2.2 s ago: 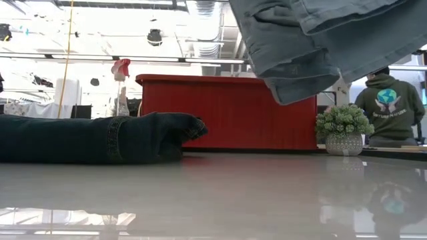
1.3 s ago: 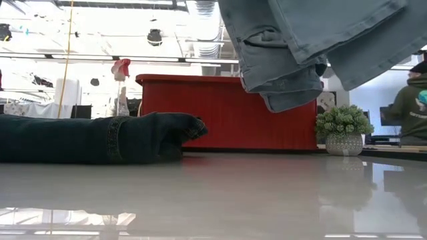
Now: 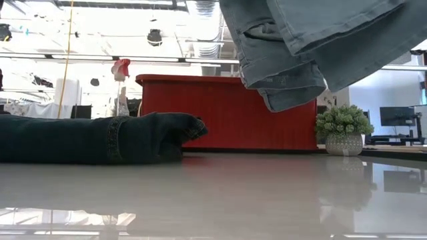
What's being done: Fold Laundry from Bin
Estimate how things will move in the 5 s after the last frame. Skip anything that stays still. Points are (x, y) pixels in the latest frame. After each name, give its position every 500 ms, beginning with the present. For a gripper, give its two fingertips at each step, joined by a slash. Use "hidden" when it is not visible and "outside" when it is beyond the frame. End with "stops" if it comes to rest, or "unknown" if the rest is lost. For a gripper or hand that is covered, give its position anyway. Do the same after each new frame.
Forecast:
light blue jeans: (312, 39) (307, 39) (307, 39) (307, 37) (306, 36) (304, 35) (302, 34) (279, 33) (191, 36) (168, 34) (150, 34)

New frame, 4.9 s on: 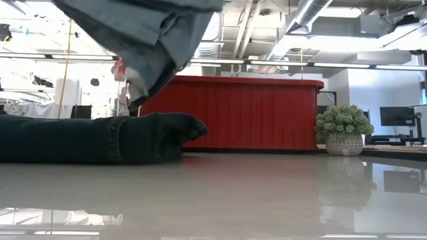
light blue jeans: (148, 32) (157, 44) (167, 56) (173, 63) (176, 64) (180, 65) (183, 65) (183, 65) (179, 63) (177, 63) (185, 64)

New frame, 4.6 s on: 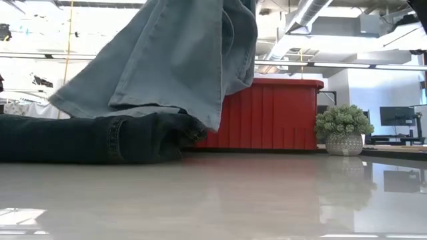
light blue jeans: (177, 63) (187, 64) (197, 66) (207, 68) (209, 68) (201, 55) (177, 35) (168, 36) (165, 36) (163, 37) (187, 43)

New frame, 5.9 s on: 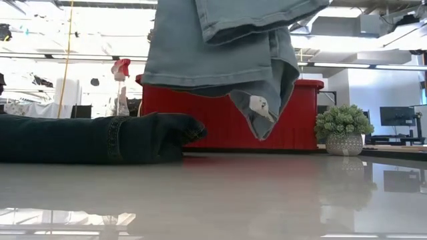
light blue jeans: (230, 52) (206, 54) (192, 57) (187, 61) (184, 65) (188, 66) (195, 67) (207, 68) (229, 69) (204, 68) (223, 79)

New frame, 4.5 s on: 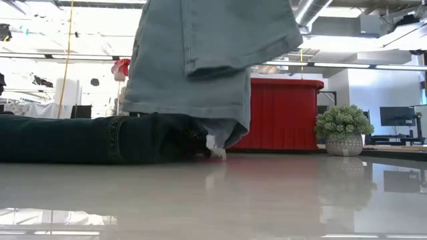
light blue jeans: (204, 68) (223, 79) (235, 81) (236, 81) (256, 75) (275, 69) (316, 70) (308, 61) (294, 72) (355, 115) (357, 119)
robot's left gripper: outside outside outside outside outside outside outside outside outside (238, 4)/outside (262, 21)/(260, 1)
robot's right gripper: outside outside outside outside/(251, 1) outside/(249, 1) outside outside outside outside (341, 38)/(341, 41) (373, 11)/(373, 14)

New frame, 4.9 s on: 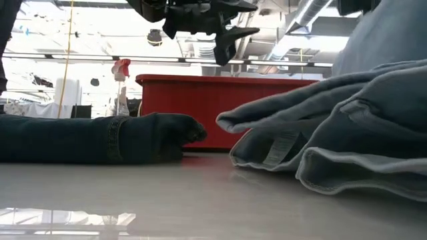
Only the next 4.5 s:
light blue jeans: (357, 119) (357, 119) (360, 119) (364, 120) (374, 120) (370, 115) (370, 118) (370, 121) (368, 123) (357, 128)
robot's left gripper: (257, 25)/(256, 6) (296, 33)/(300, 6) (325, 100)/(340, 68) (343, 120)/(361, 94) (412, 124)/(418, 117) outside (327, 62)/(333, 54) (338, 12)/outside (419, 126)/outside (385, 151)/(391, 146)
robot's right gripper: (376, 16)/(376, 20) (375, 15)/(374, 19) (369, 24)/(370, 27) (367, 25)/(367, 29) (375, 25)/(374, 28) (391, 22)/(391, 25) (394, 30)/(393, 33) (396, 32)/(396, 35) (387, 23)/(385, 38) outside

